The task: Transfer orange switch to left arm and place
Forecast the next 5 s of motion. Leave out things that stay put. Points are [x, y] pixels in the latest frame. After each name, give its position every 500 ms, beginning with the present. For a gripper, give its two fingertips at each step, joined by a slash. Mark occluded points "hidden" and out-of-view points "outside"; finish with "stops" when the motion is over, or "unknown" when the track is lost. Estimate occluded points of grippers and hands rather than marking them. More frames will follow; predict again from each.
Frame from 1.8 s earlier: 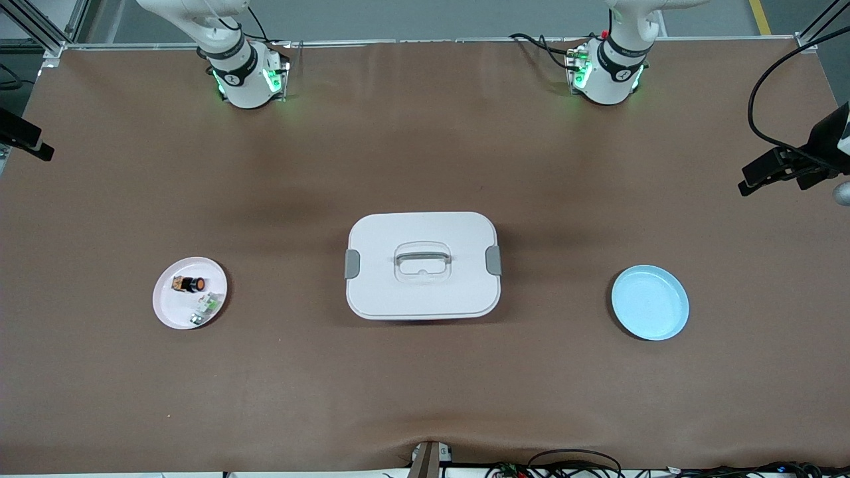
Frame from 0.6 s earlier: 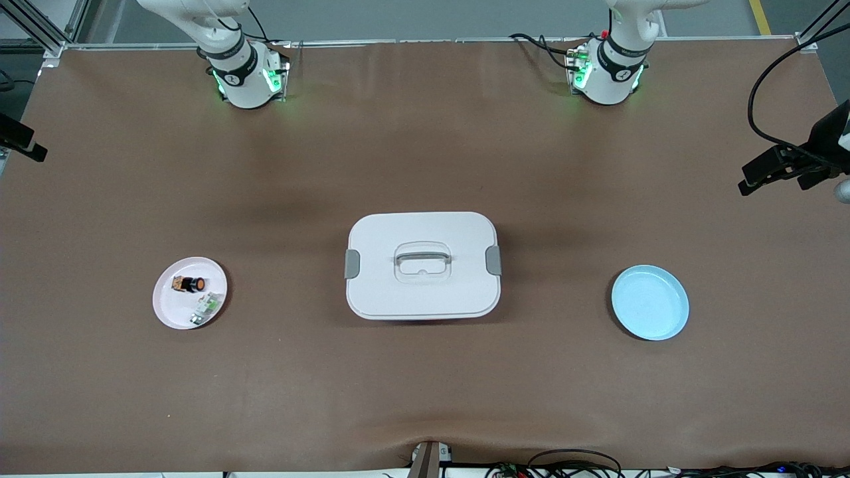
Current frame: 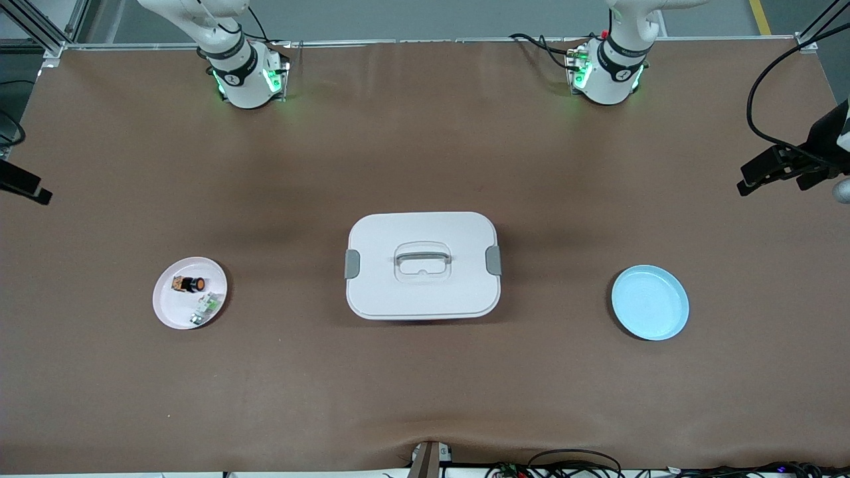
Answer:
robot's right gripper: outside/[48, 200] [51, 230]/[97, 236] [87, 262]/[128, 267] [121, 272]/[158, 278] [150, 274]/[184, 277] [160, 277]/[194, 279] [167, 279]/[200, 282] [166, 282]/[199, 284] [167, 282]/[200, 284] stops

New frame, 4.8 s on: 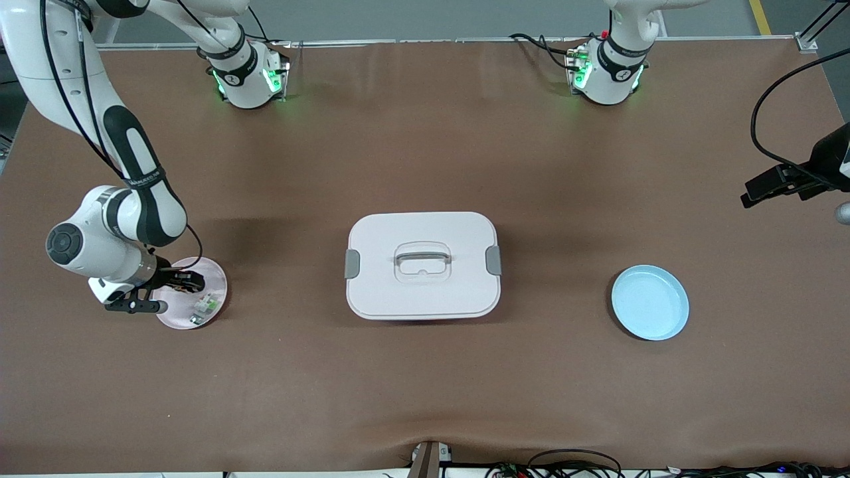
orange and black switch: [189, 284] [189, 276] [189, 267] [189, 259] [227, 259] [283, 251] [343, 247] [388, 236] [425, 220] [462, 204] [484, 194]
robot's left gripper: [745, 203]/[797, 196] [745, 203]/[797, 196] [745, 203]/[797, 196] [745, 203]/[797, 196] [740, 202]/[793, 196] [685, 176]/[742, 179] [648, 161]/[693, 173] [649, 169]/[678, 181] [645, 164]/[667, 178] [582, 158]/[609, 167] [520, 159]/[551, 163]
robot's right gripper: [173, 284]/[198, 285] [172, 283]/[196, 284] [166, 271]/[188, 273] [173, 253]/[193, 265] [220, 245]/[233, 271] [278, 234]/[286, 269] [343, 226]/[348, 264] [391, 219]/[393, 258] [440, 195]/[443, 234] [469, 177]/[474, 215] [483, 176]/[488, 214]

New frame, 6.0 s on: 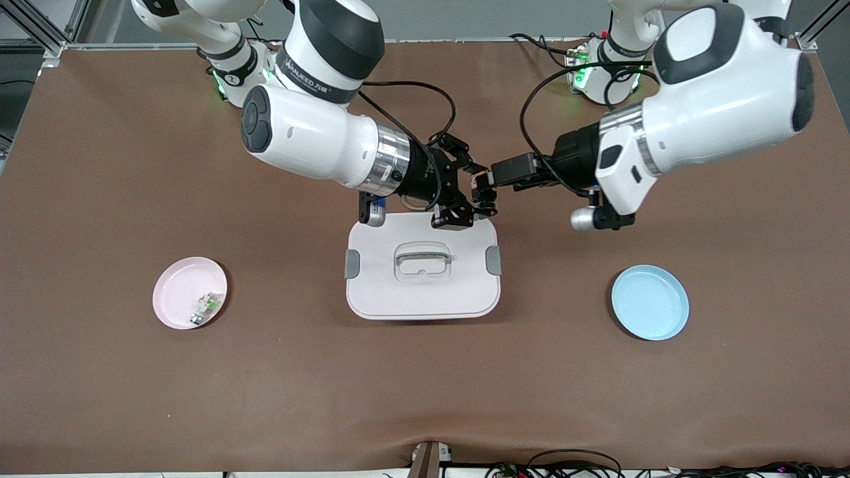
orange and black switch: [485, 194] [482, 197] [478, 201] [475, 203] [475, 203] [478, 204] [487, 206] [517, 199] [578, 187] [655, 186] [734, 195]
robot's left gripper: [478, 184]/[512, 185] [460, 185]/[496, 184] [460, 186]/[493, 184] [464, 186]/[478, 186] [464, 186]/[478, 186] [465, 187]/[478, 186] [474, 189]/[487, 188] [504, 180]/[518, 179] [567, 168]/[582, 167] [642, 161]/[658, 161] [718, 178]/[733, 175]
robot's right gripper: [485, 175]/[487, 214] [483, 178]/[484, 217] [479, 181]/[479, 221] [478, 180]/[478, 220] [478, 180]/[478, 220] [476, 174]/[476, 223] [475, 172]/[476, 225] [447, 166]/[462, 212] [383, 166]/[409, 206] [263, 183]/[300, 210] [173, 209]/[224, 218]

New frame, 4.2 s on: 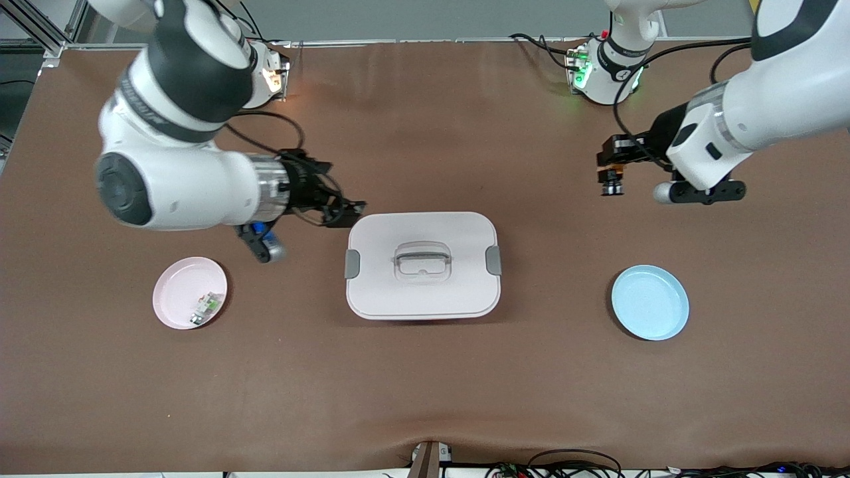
orange and black switch: [611, 181] [690, 190] [762, 206] [773, 228] [769, 248] [728, 275] [701, 290] [683, 295] [667, 297] [658, 301] [652, 303]
robot's left gripper: [601, 160]/[616, 160] [676, 167]/[692, 166] [741, 190]/[756, 185] [747, 220]/[757, 210] [750, 246]/[754, 232] [720, 282]/[721, 267] [695, 302]/[694, 287] [680, 305]/[679, 291] [660, 303]/[660, 289] [650, 308]/[650, 295] [646, 312]/[646, 299]
robot's right gripper: [328, 169]/[360, 204] [213, 196]/[257, 215] [141, 221]/[195, 223] [64, 234]/[122, 232] [31, 219]/[87, 221] [18, 212]/[71, 216] [11, 207]/[64, 215] [11, 200]/[63, 209] outside/[51, 193] stops

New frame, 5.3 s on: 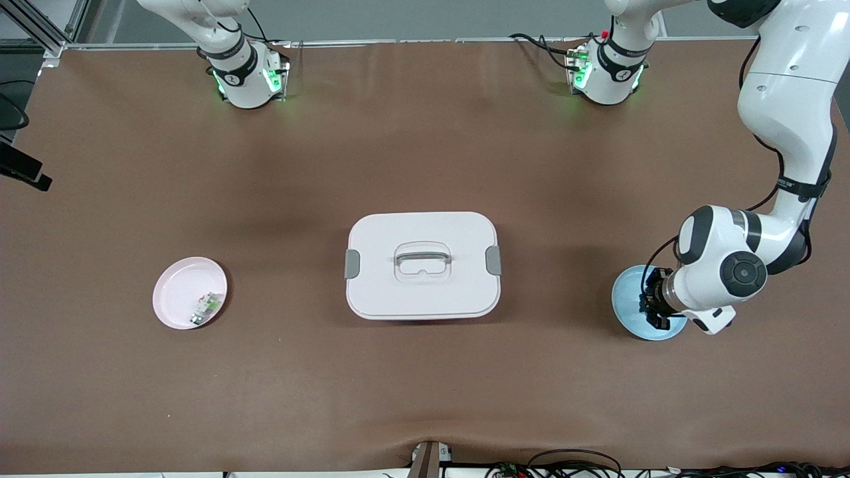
robot's left gripper: [644, 311]/[644, 298] [644, 312]/[643, 300] [644, 312]/[643, 299] [644, 313]/[644, 299] [645, 320]/[645, 293] [655, 332]/[655, 295] [672, 335]/[673, 298] [700, 321]/[712, 286] [708, 301]/[736, 275] [737, 296]/[776, 279] [744, 272]/[794, 265]
robot's right gripper: outside/[46, 185] outside/[46, 186] outside/[45, 181] outside/[50, 182] stops

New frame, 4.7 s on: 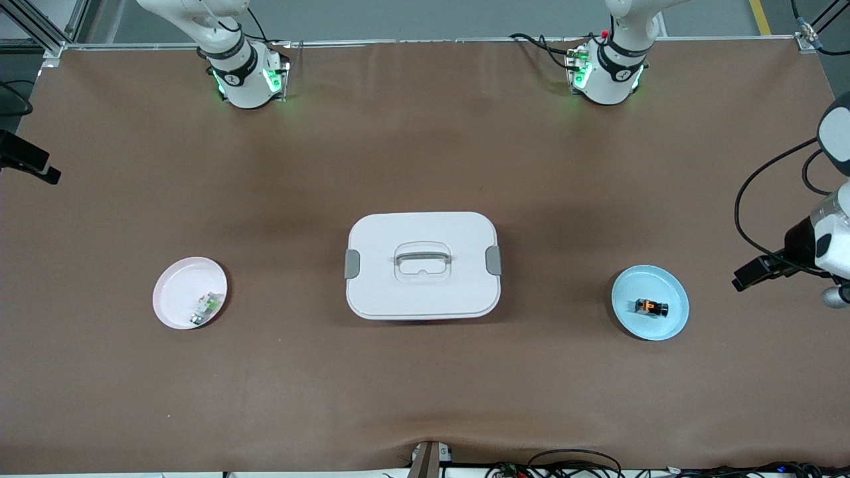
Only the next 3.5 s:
robot's left gripper: [738, 286]/[782, 273] [753, 263]/[804, 259] [759, 250]/[812, 246] [744, 246]/[797, 243] [735, 230]/[789, 227] [729, 215]/[782, 212] [744, 216]/[799, 212] [759, 201]/[817, 198]

